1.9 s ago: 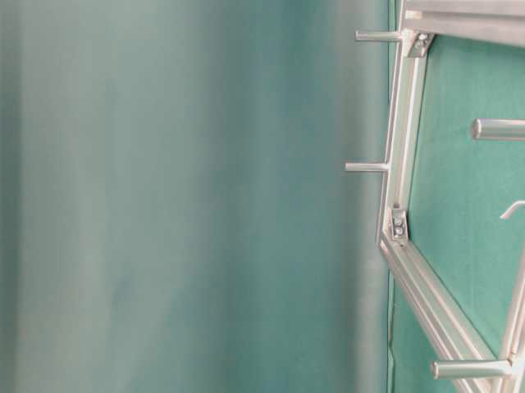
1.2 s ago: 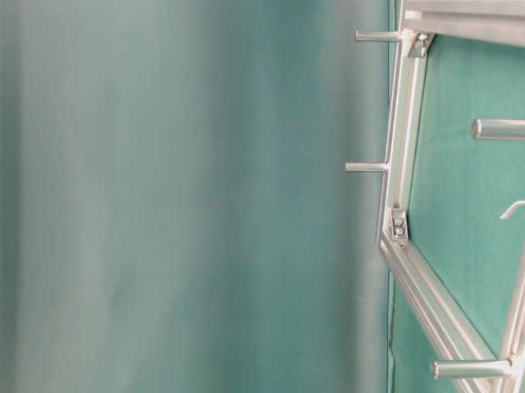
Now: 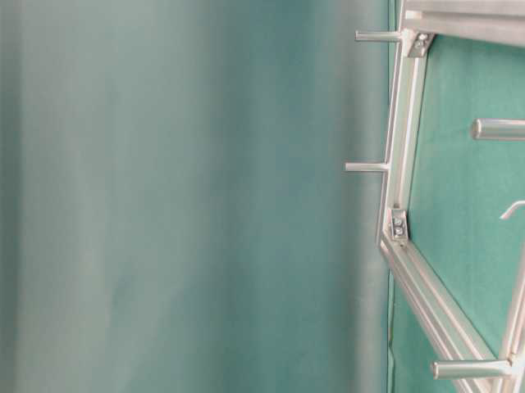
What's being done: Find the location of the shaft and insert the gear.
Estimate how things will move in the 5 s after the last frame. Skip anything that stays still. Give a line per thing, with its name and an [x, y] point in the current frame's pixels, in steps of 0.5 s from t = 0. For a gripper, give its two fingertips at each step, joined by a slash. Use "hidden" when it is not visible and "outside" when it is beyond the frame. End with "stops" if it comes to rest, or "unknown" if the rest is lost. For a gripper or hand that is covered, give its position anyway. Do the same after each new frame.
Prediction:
large blue plastic gear: hidden hidden hidden hidden hidden hidden hidden hidden [408, 10] [449, 64] [486, 129]
black robot gripper: outside outside outside outside outside outside outside outside outside [482, 84]/[450, 98] [497, 119]/[459, 131]

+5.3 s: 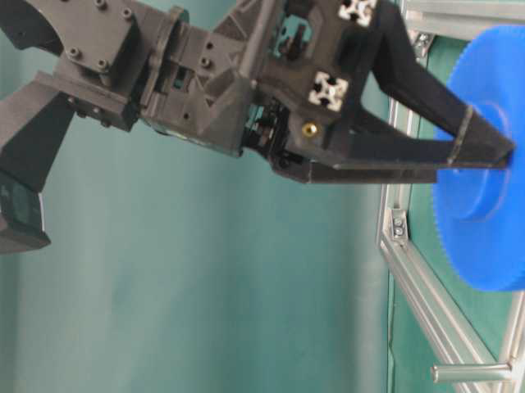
large blue plastic gear: [498, 158] [457, 146] [458, 125] [477, 134] [483, 133] [493, 132] [511, 135] [523, 139] stops
black robot gripper: [511, 152]/[468, 161] [457, 144]/[427, 147] [459, 119]/[432, 124] [481, 128]/[449, 135] [487, 127]/[455, 134] [499, 125]/[465, 134] [498, 129]/[467, 134] [478, 133]/[454, 133] outside outside outside

